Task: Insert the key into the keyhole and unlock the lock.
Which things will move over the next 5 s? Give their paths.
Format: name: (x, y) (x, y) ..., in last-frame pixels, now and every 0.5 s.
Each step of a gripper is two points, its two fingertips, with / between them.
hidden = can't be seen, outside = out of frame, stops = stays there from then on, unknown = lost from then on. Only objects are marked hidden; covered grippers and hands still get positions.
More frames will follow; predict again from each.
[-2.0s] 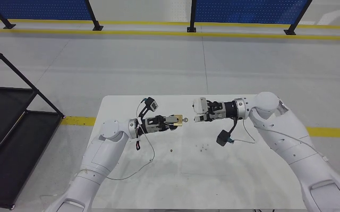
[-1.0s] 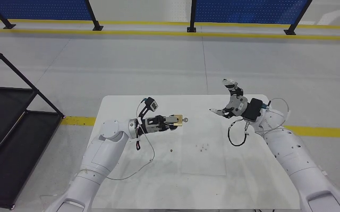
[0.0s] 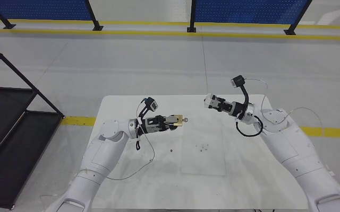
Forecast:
robot's right gripper: (206, 101)/(205, 100) (205, 101)/(202, 105) (196, 105)/(195, 119) (189, 110)/(191, 124) (183, 116)/(186, 123) (186, 119)/(186, 121) (186, 119)/(186, 119) (184, 119)/(184, 119) stops

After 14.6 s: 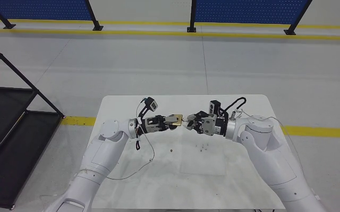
robot's right gripper: (182, 118)/(182, 118) (182, 117)/(182, 118) (182, 119)/(182, 119) (183, 118)/(183, 118) (184, 118)/(184, 118) (184, 116)/(184, 117) (184, 117)/(183, 118) (184, 117)/(184, 118) (184, 118)/(184, 118) (184, 117)/(184, 118) (201, 99)/(193, 129)

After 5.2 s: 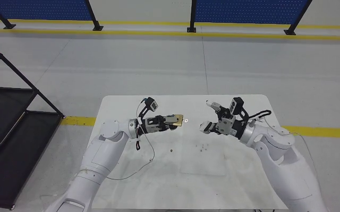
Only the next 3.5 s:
brass padlock: (175, 120) (175, 120) (175, 120) (176, 124) (173, 128) (169, 133) stops
small silver key: (184, 121) (184, 121) (184, 121) (185, 125) (181, 129) (175, 134) stops
robot's left gripper: (178, 120)/(178, 119) (178, 120)/(178, 119) (178, 120)/(178, 119) (179, 122)/(179, 122) (174, 129)/(174, 129) (169, 132)/(170, 132) (160, 133)/(174, 128) (152, 114)/(161, 105)
robot's right gripper: (208, 99)/(201, 126) (210, 101)/(203, 124) (215, 103)/(218, 117) stops

